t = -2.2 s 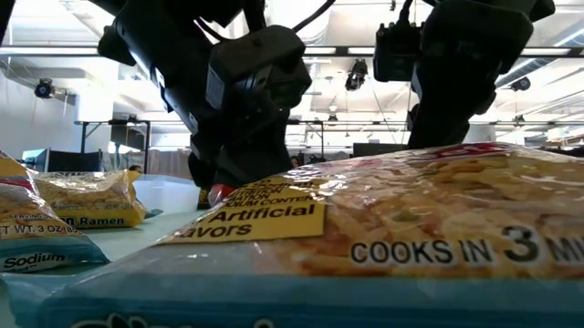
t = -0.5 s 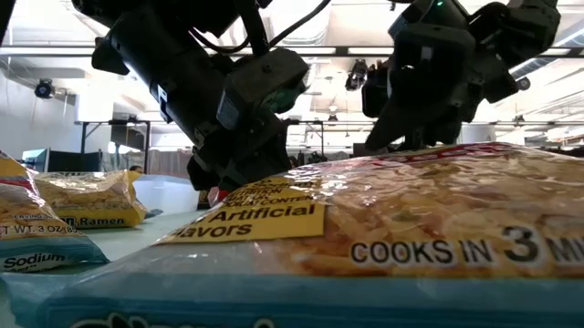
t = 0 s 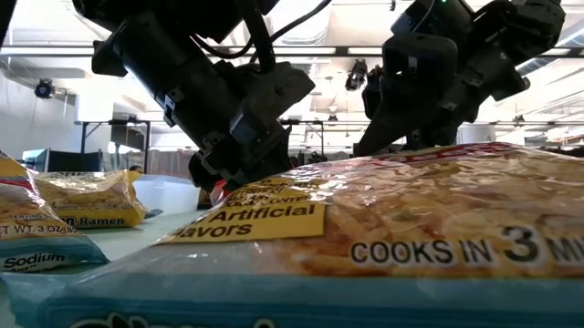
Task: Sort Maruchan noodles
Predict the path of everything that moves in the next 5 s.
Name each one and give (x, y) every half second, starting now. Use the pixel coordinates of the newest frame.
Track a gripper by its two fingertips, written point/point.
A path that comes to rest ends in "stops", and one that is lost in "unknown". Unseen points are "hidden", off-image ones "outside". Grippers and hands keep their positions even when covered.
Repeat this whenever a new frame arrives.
red and orange noodle packet: hidden hidden hidden hidden (399, 167) (407, 131) (427, 119) (433, 139) (434, 164) (429, 173) hidden
robot's left gripper: (307, 214)/(307, 214) (333, 220)/(333, 220) (356, 229)/(356, 229) (345, 196)/(345, 196) (324, 167)/(324, 167) (327, 160)/(327, 160) (324, 164)/(324, 164) (324, 165)/(324, 165) (318, 172)/(318, 172) stops
robot's right gripper: (362, 155)/(370, 190) (372, 165)/(380, 197) (390, 186)/(395, 207) (392, 184)/(393, 191) (395, 153)/(395, 155) (398, 111)/(398, 112) (426, 101)/(426, 101) (434, 131)/(434, 131) (437, 157)/(437, 157) (433, 165)/(431, 164) (433, 154)/(432, 150)

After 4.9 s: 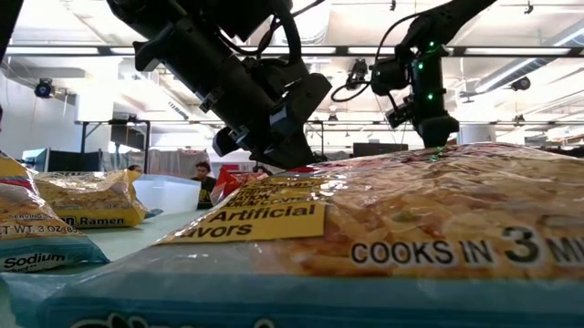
blue Maruchan beef ramen packet: (356, 241) (356, 241) (356, 241) (356, 241) (356, 241) (355, 240) (352, 235) (357, 222) (364, 208) (358, 207) (356, 209)
robot's left gripper: (317, 173)/(317, 173) (311, 145)/(311, 145) (219, 154)/(219, 154) (244, 62)/(244, 62) (271, 69)/(271, 69) (253, 101)/(253, 101) (291, 155)/(291, 155) (328, 203)/(328, 203) (327, 204)/(327, 204) (332, 126)/(332, 126) (356, 139)/(356, 139)
robot's right gripper: (434, 158)/(432, 154) (423, 134)/(425, 136) (393, 99)/(393, 107) (411, 18)/(402, 48) (480, 22)/(463, 66) outside outside (460, 191)/(442, 211) (397, 170)/(392, 179) (401, 136)/(398, 144) (379, 153)/(379, 153)

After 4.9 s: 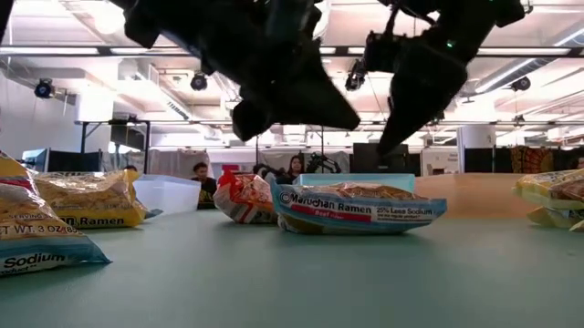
blue Maruchan beef ramen packet: (358, 209) (350, 210) (342, 211) (337, 210) (335, 209) (333, 208) (332, 207) (331, 206) (330, 205) stops
robot's left gripper: (357, 123)/(357, 123) (343, 193)/(343, 193) (294, 233)/(294, 233) (337, 173)/(337, 173) (317, 239)/(317, 239) (306, 257)/(306, 257) (304, 257)/(304, 257) stops
robot's right gripper: (381, 150)/(381, 151) (381, 156)/(381, 156) (375, 153)/(377, 153) (376, 155)/(377, 154) (376, 155)/(377, 154) (374, 159)/(377, 165) (379, 158)/(381, 171) (363, 171)/(372, 183) (370, 163)/(377, 178) (370, 162)/(376, 175) (369, 153)/(380, 178)

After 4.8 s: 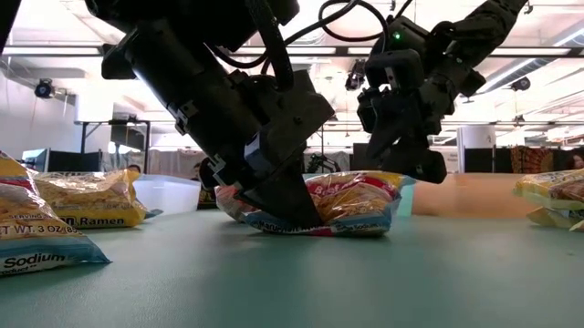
blue Maruchan beef ramen packet: (327, 204) (326, 204) (325, 203) (323, 202) (327, 198) (333, 195) (340, 173) (347, 139) (349, 131) (344, 169) (337, 184)
robot's left gripper: (301, 254)/(301, 254) (301, 254)/(301, 254) (300, 254)/(300, 254) (299, 251)/(299, 251) (299, 244)/(299, 244) (281, 224)/(281, 224) (273, 201)/(273, 201) (277, 190)/(277, 190) (268, 177)/(268, 177) (260, 173)/(260, 173) (249, 180)/(249, 180)
robot's right gripper: (370, 156)/(378, 174) (366, 175)/(383, 203) (351, 155)/(364, 191) (349, 171)/(362, 208) (346, 178)/(352, 198) (351, 186)/(353, 192) (367, 159)/(367, 162) (366, 115)/(367, 117) (362, 124)/(362, 124) (360, 170)/(359, 169) (348, 177)/(348, 176)

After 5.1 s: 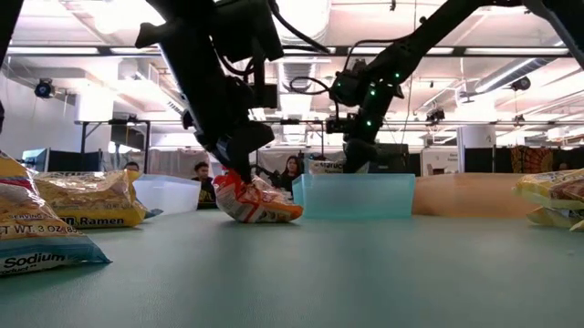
red and orange noodle packet: (255, 199) (255, 199) (255, 199) (255, 199) (255, 199) (255, 199) (258, 200) (268, 197) (279, 197) stops
robot's left gripper: (245, 181)/(245, 181) (245, 178)/(245, 178) (227, 160)/(234, 166) (207, 156)/(217, 160) (216, 173)/(229, 170) (216, 184)/(229, 178) (225, 192)/(237, 183) (247, 168)/(256, 153) (238, 161)/(246, 148) (216, 173)/(225, 164) (219, 172)/(229, 163)
robot's right gripper: (345, 174)/(345, 172) (347, 159)/(350, 157) (325, 130)/(327, 133) (306, 145)/(306, 146) (297, 152)/(298, 152) (300, 186)/(301, 185) (290, 195)/(292, 194) (292, 198)/(292, 198) (321, 172)/(319, 172) (359, 198)/(358, 196) (341, 188)/(341, 186)

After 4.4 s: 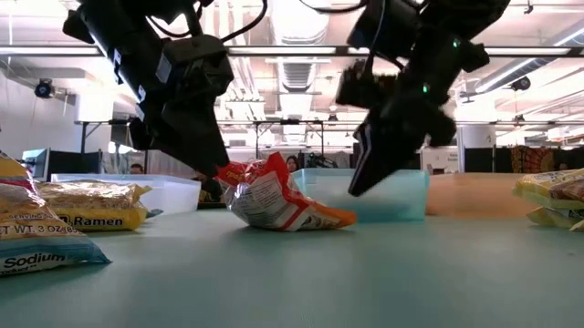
red and orange noodle packet: (280, 197) (278, 197) (275, 198) (273, 199) (286, 197) (307, 198) (307, 198) (303, 198) (298, 198) (298, 198) (304, 203)
teal plastic bin: (359, 195) (353, 195) (347, 195) (341, 195) stops
robot's left gripper: (216, 174)/(224, 164) (219, 171)/(229, 163) (208, 175)/(216, 165) (214, 202)/(224, 199) (260, 166)/(268, 161) (253, 134)/(255, 114) (223, 179)/(229, 175) (253, 175)/(260, 175) (287, 130)/(294, 116) (285, 133)/(296, 112) (246, 203)/(257, 196)
robot's right gripper: (356, 191)/(355, 190) (341, 189)/(341, 186) (327, 184)/(327, 184) (328, 216)/(327, 215) (305, 174)/(303, 176) (329, 169)/(328, 167) (350, 194)/(348, 194) (301, 173)/(298, 176) (344, 172)/(341, 172) (338, 178)/(336, 175) (362, 184)/(357, 184)

